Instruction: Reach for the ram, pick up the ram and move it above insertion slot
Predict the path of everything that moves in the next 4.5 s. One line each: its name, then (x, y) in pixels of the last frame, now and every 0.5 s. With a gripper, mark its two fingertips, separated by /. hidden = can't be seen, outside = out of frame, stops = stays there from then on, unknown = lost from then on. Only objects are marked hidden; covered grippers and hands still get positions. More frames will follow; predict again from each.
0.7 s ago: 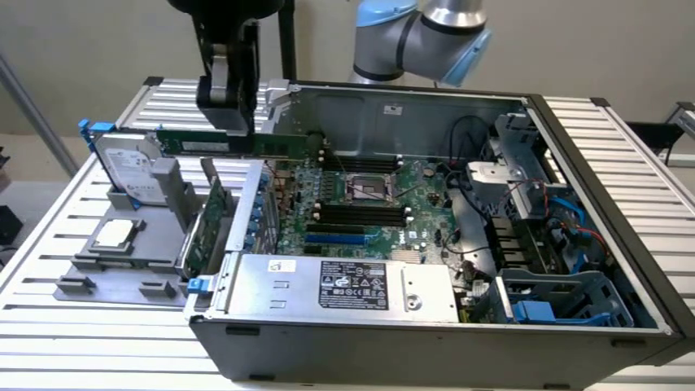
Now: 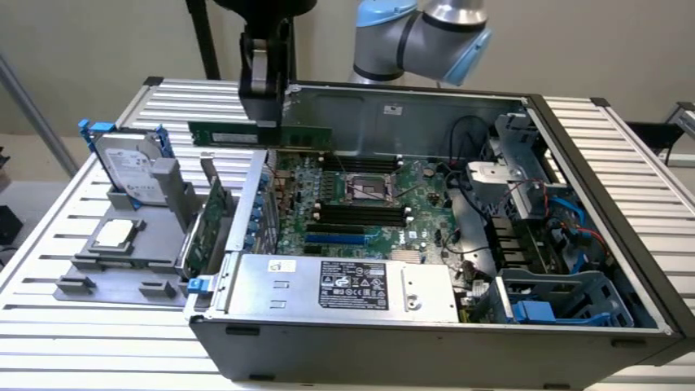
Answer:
green RAM stick: (261, 136) (275, 131) (291, 127) (311, 124) (331, 130) (346, 134) (357, 137) (364, 137) (369, 137) (374, 137)
gripper: (273, 135)/(273, 137) (288, 129)/(288, 131) (302, 124)/(302, 126) (320, 124)/(320, 126) (340, 129)/(340, 131) (357, 136)/(357, 138) (365, 137)/(365, 139) (372, 136)/(372, 138) (378, 136)/(379, 138) (381, 136)/(381, 138)

